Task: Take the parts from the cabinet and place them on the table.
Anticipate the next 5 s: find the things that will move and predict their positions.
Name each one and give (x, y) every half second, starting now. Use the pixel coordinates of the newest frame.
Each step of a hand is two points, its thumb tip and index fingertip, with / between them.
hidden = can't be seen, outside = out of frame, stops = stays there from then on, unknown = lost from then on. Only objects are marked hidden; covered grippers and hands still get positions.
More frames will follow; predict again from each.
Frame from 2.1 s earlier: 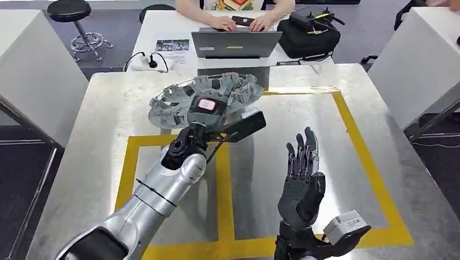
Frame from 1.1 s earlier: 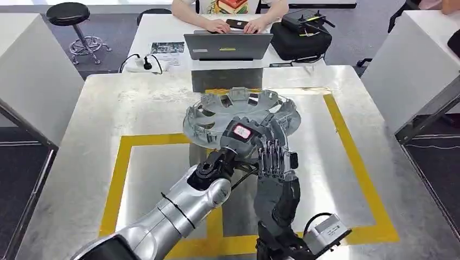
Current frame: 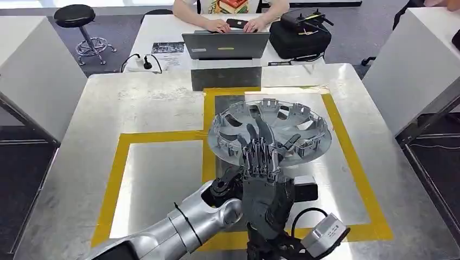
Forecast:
grey plastic hubcap: (270, 134) (273, 138) (273, 146) (274, 149) (275, 150) (272, 151) (270, 152) (258, 152) (228, 148) (221, 146) (202, 148)
left robot hand: (289, 154)/(298, 136) (291, 165)/(305, 144) (254, 143)/(252, 117) (142, 156)/(126, 115) (74, 174)/(49, 126) (65, 179)/(31, 130) (56, 183)/(13, 134) (68, 171)/(32, 129) (62, 174)/(25, 133) (79, 166)/(44, 125) (69, 169)/(31, 127)
right robot hand: (287, 180)/(257, 118) (284, 181)/(254, 117) (284, 190)/(260, 124) (301, 196)/(285, 138) (321, 201)/(311, 151) (332, 204)/(324, 158) (344, 206)/(336, 166) (353, 212)/(347, 171) (347, 208)/(341, 168) (356, 215)/(352, 175) (355, 212)/(352, 171)

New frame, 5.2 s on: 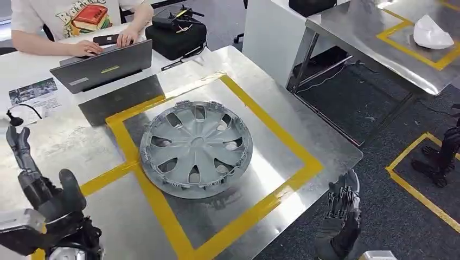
grey plastic hubcap: (196, 149) (165, 152) (153, 155) (154, 155) (154, 145) (157, 129) (173, 111) (171, 103) (159, 106) (126, 117) (73, 135)
left robot hand: (65, 170)/(27, 128) (76, 172)/(33, 125) (72, 177)/(26, 129) (76, 176)/(29, 128) (79, 175)/(33, 127) (66, 181)/(17, 133) (75, 177)/(28, 128) (77, 178)/(31, 128) (86, 173)/(42, 123) (83, 174)/(39, 125) (85, 174)/(41, 122)
right robot hand: (355, 210)/(351, 170) (363, 211)/(358, 170) (355, 205)/(351, 164) (354, 205)/(351, 165) (358, 209)/(354, 166) (347, 202)/(342, 161) (353, 204)/(349, 163) (356, 204)/(352, 164) (362, 209)/(358, 168) (360, 208)/(355, 167) (363, 208)/(359, 168)

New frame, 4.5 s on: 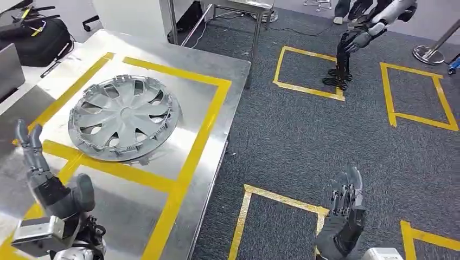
grey plastic hubcap: (124, 118) (70, 136) hidden hidden hidden hidden hidden hidden hidden hidden hidden
left robot hand: (83, 175)/(39, 125) (86, 174)/(41, 121) (80, 176)/(34, 125) (75, 179)/(27, 128) (71, 181)/(21, 130) (71, 179)/(23, 129) (71, 177)/(24, 128) (77, 175)/(33, 125) (71, 176)/(26, 128) (67, 182)/(21, 132) (64, 189)/(18, 136)
right robot hand: (359, 208)/(355, 167) (363, 208)/(359, 168) (359, 206)/(355, 166) (355, 203)/(351, 163) (352, 201)/(347, 162) (354, 203)/(349, 163) (355, 204)/(350, 164) (363, 209)/(359, 167) (356, 206)/(352, 164) (351, 205)/(347, 163) (347, 205)/(344, 164)

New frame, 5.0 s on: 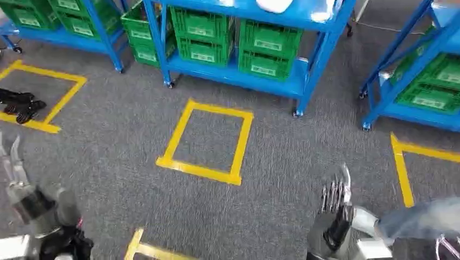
left robot hand: (64, 189)/(18, 136) (73, 185)/(32, 133) (73, 186)/(29, 132) (80, 180)/(36, 128) (74, 183)/(30, 132) (77, 181)/(34, 129) (75, 179)/(32, 128) (72, 178)/(29, 127) (69, 177)/(25, 126) stops
right robot hand: (347, 205)/(344, 164) (344, 209)/(343, 171) (351, 207)/(348, 168) (358, 210)/(354, 170) (351, 204)/(348, 164) (353, 203)/(350, 164) (355, 205)/(351, 164) (356, 207)/(352, 163) (352, 204)/(348, 160) (345, 196)/(340, 157) (339, 195)/(335, 156)

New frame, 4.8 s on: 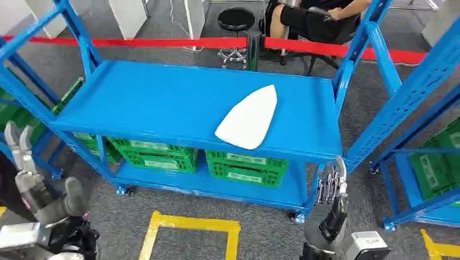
left robot hand: (72, 178)/(29, 126) (64, 182)/(19, 133) (57, 187)/(9, 139) (60, 185)/(14, 136) (65, 181)/(21, 131) (75, 175)/(33, 124) (78, 175)/(37, 124) (79, 173)/(41, 123) (86, 170)/(51, 120) (97, 169)/(64, 119) (102, 168)/(69, 119)
right robot hand: (343, 195)/(339, 157) (333, 193)/(328, 154) (323, 191)/(318, 151) (323, 192)/(318, 152) (325, 192)/(320, 153) (334, 198)/(330, 157) (337, 199)/(333, 157) (337, 201)/(333, 159) (339, 205)/(335, 163) (343, 208)/(339, 166) (345, 209)/(341, 167)

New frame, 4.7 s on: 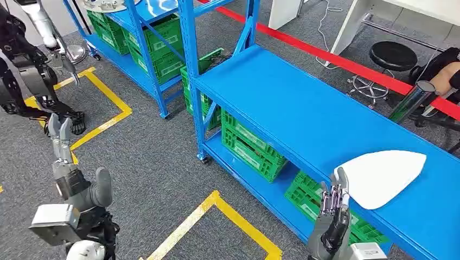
left robot hand: (102, 168)/(69, 119) (102, 168)/(69, 119) (103, 169)/(69, 119) (103, 169)/(69, 119) (102, 168)/(70, 119) (104, 166)/(73, 120) (105, 166)/(73, 120) (104, 168)/(70, 121) (111, 167)/(76, 119) (100, 171)/(61, 124) (101, 171)/(67, 124)
right robot hand: (344, 209)/(341, 167) (345, 209)/(342, 167) (346, 209)/(343, 167) (347, 209)/(344, 167) (351, 209)/(348, 165) (354, 210)/(351, 164) (353, 207)/(350, 163) (350, 202)/(348, 161) (354, 205)/(353, 163) (342, 197)/(339, 157) (346, 200)/(343, 160)

